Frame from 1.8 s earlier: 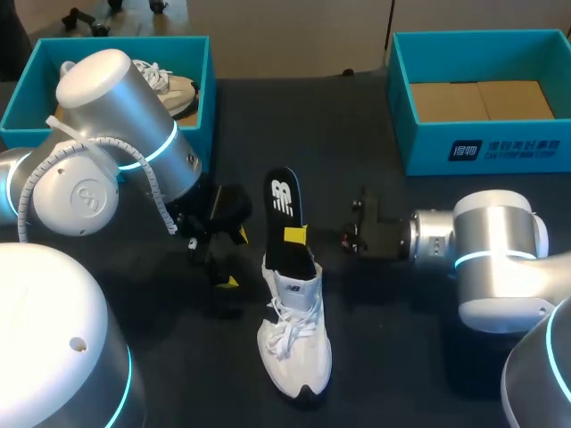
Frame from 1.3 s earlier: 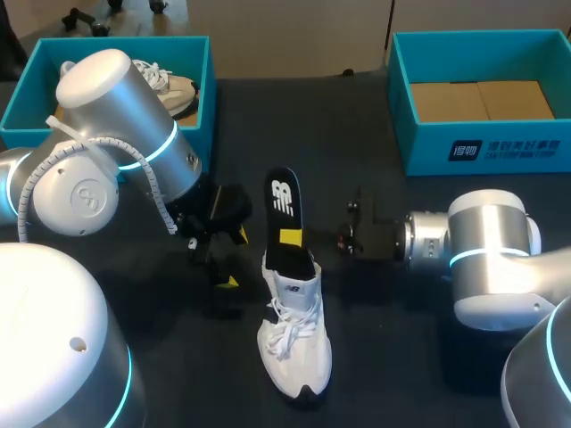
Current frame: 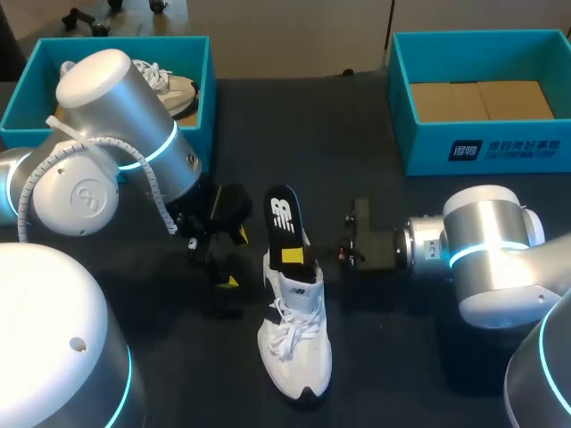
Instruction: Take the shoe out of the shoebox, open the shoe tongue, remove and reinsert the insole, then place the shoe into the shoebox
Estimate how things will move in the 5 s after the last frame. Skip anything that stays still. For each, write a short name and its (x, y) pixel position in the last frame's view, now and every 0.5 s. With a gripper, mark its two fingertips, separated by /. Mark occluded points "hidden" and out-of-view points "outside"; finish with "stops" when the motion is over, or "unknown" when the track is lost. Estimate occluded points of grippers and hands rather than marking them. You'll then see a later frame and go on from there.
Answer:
black insole with white logo: (292, 271) (291, 271) (290, 271) (289, 273) (290, 279) (292, 284) (292, 285) (292, 287) (293, 292) stops
robot's right gripper: (282, 257)/(282, 257) (281, 248)/(282, 246) (278, 236)/(279, 234) (274, 236)/(274, 236) (274, 236)/(274, 236) (281, 253)/(281, 253) (280, 251)/(281, 251) (278, 240)/(280, 238) (280, 239)/(280, 238) (283, 253)/(284, 253) (283, 243)/(286, 241)

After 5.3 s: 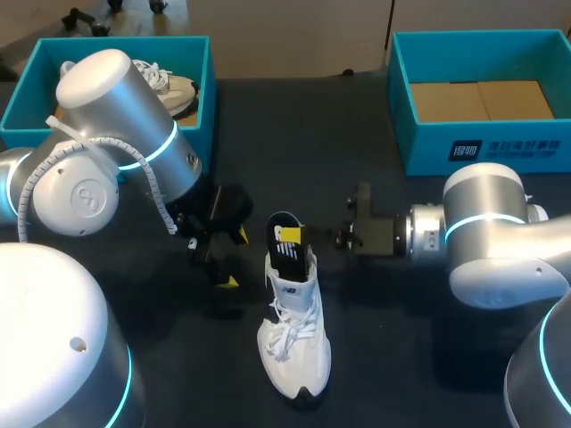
black insole with white logo: (293, 296) (294, 301) (294, 309) (294, 307) (294, 310) (294, 312) (298, 309) (302, 308) stops
robot's right gripper: (280, 235)/(283, 234) (282, 243)/(282, 243) (281, 254)/(282, 254) (282, 242)/(285, 241) (283, 252)/(283, 252) (283, 253)/(286, 252) (276, 246)/(288, 240) (281, 236)/(294, 228) (298, 234)/(313, 225) (317, 221)/(338, 219) (323, 212)/(350, 212)

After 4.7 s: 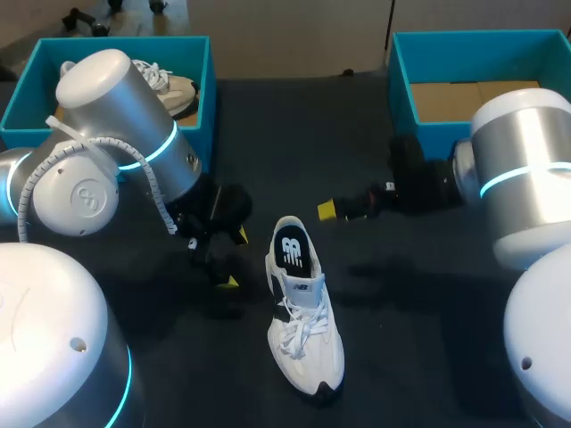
robot's left gripper: (241, 246)/(233, 285) (241, 246)/(233, 285) (237, 243)/(230, 281) (212, 229)/(204, 267) (180, 210)/(166, 247) (157, 197)/(133, 233) (157, 195)/(133, 231) (150, 186)/(124, 219) stops
robot's right gripper: (319, 215)/(344, 215) (324, 208)/(356, 208) (314, 216)/(350, 211) (293, 210)/(333, 202) (276, 221)/(321, 210) (275, 232)/(290, 229) (275, 235)/(275, 235) (281, 234)/(281, 234) (278, 235)/(278, 235) (278, 242)/(278, 242) (283, 244)/(283, 244)

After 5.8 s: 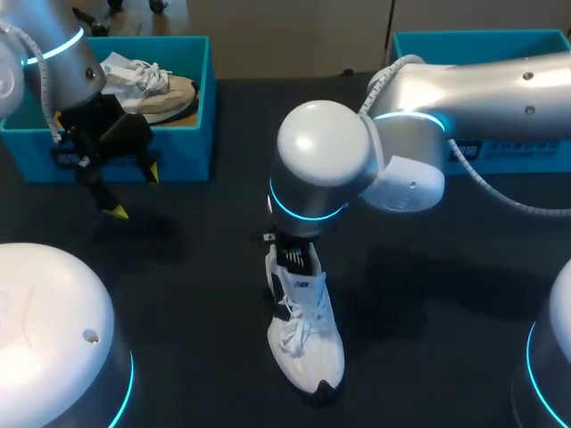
robot's right gripper: (286, 248)/(286, 248) (285, 236)/(285, 236) (286, 232)/(286, 232) (289, 234)/(289, 234) (291, 238)/(291, 238) (292, 250)/(292, 250) (288, 270)/(288, 270) (290, 242)/(290, 242) (288, 232)/(288, 232) (287, 233)/(287, 233) (290, 239)/(290, 239)

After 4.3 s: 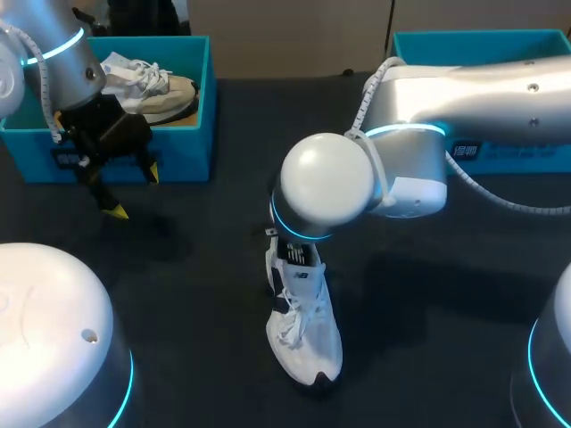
robot's right gripper: (287, 230)/(287, 230) (289, 235)/(289, 235) (289, 246)/(289, 246) (294, 237)/(294, 237) (297, 242)/(297, 242) (293, 244)/(293, 244) (293, 241)/(293, 241) (298, 242)/(298, 242) (301, 239)/(301, 239) (301, 245)/(301, 245) (300, 258)/(300, 258)

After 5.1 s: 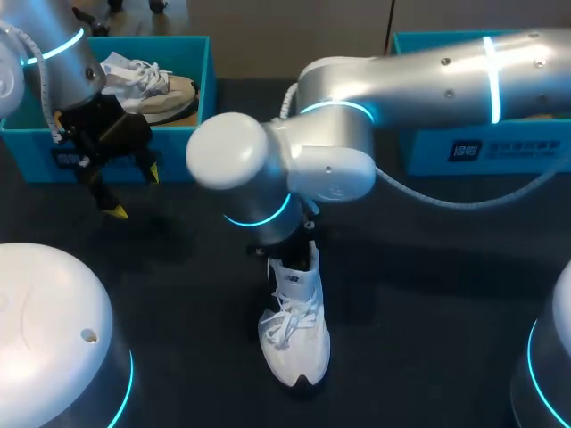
robot's right gripper: (301, 263)/(301, 263) (300, 259)/(300, 259) (298, 241)/(298, 241) (296, 255)/(296, 255) (295, 264)/(295, 264) (300, 253)/(300, 253) (298, 269)/(298, 269) (291, 258)/(291, 258) (296, 263)/(296, 263) (296, 275)/(296, 275) (301, 262)/(301, 262)

